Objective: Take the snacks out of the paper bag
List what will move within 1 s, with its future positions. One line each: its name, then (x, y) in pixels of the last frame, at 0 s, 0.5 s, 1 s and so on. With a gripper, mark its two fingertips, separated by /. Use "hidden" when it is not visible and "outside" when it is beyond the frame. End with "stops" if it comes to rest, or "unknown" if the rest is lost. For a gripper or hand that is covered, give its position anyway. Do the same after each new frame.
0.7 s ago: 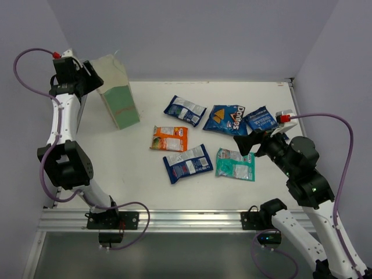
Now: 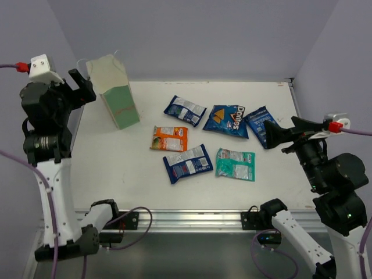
robot's left gripper: (64, 90)/(90, 82) (54, 91)/(85, 86) (53, 84)/(85, 80)
robot's right gripper: (266, 119)/(292, 115) (302, 113)/(337, 110) (318, 116)/(356, 115)

